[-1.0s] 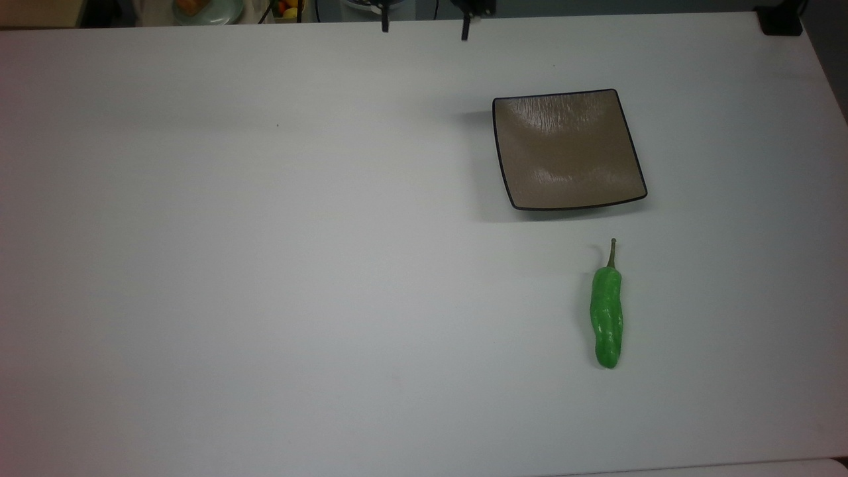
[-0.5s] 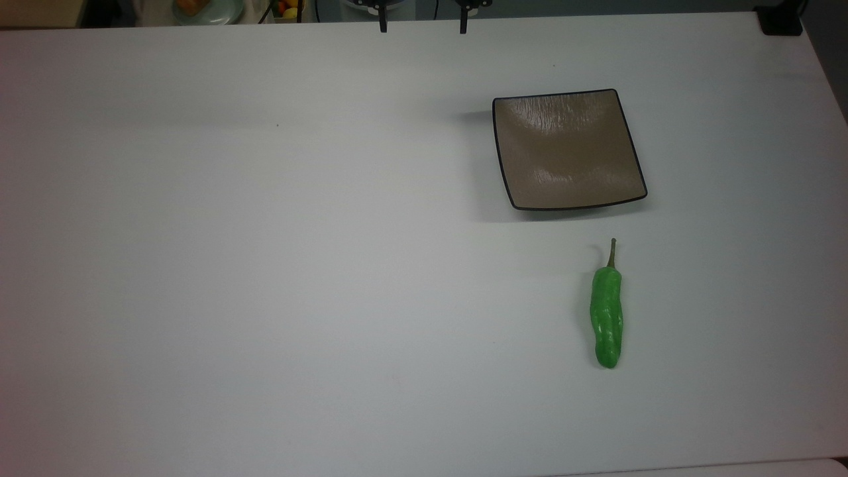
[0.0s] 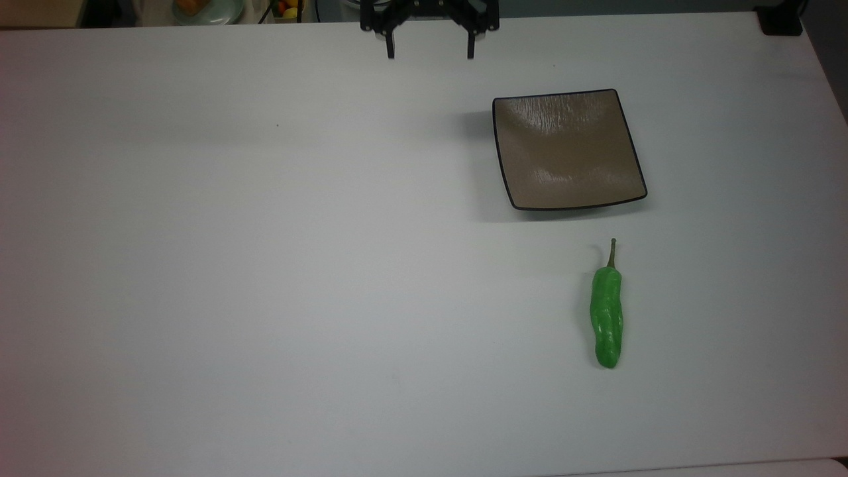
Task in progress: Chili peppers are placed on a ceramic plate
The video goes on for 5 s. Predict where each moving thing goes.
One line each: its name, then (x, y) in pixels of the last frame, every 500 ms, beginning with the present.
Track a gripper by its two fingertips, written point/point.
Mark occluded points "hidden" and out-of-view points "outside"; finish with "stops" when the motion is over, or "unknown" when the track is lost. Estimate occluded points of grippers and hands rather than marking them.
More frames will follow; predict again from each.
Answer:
green chili pepper: (607, 311) (607, 311) (607, 311) (607, 311) (607, 311) (607, 311) (608, 312) (618, 314) (623, 312) (614, 264) (561, 165)
gripper: (394, 54)/(466, 54) (443, 82)/(519, 85) (524, 185)/(594, 190) (556, 251)/(623, 254) (573, 283)/(637, 284) (581, 296)/(644, 294) (586, 302)/(640, 299) (599, 306)/(626, 304) (604, 306)/(631, 304) (606, 266)/(637, 265) (543, 162)/(576, 163)

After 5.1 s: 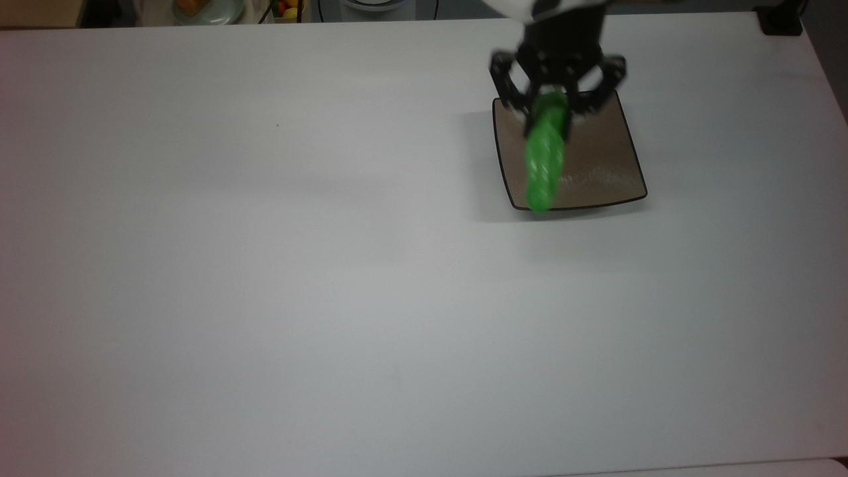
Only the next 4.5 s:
green chili pepper: (546, 140) (520, 109) (519, 110) (555, 146) (562, 148) (550, 146) stops
gripper: (529, 136)/(562, 139) (492, 79)/(521, 84) (507, 100)/(533, 105) (547, 131)/(572, 136) (556, 134)/(581, 139) (546, 131)/(588, 139) (530, 101)/(590, 115) (466, 33)/(532, 53) (370, 20)/(443, 28) (348, 39)/(423, 35)

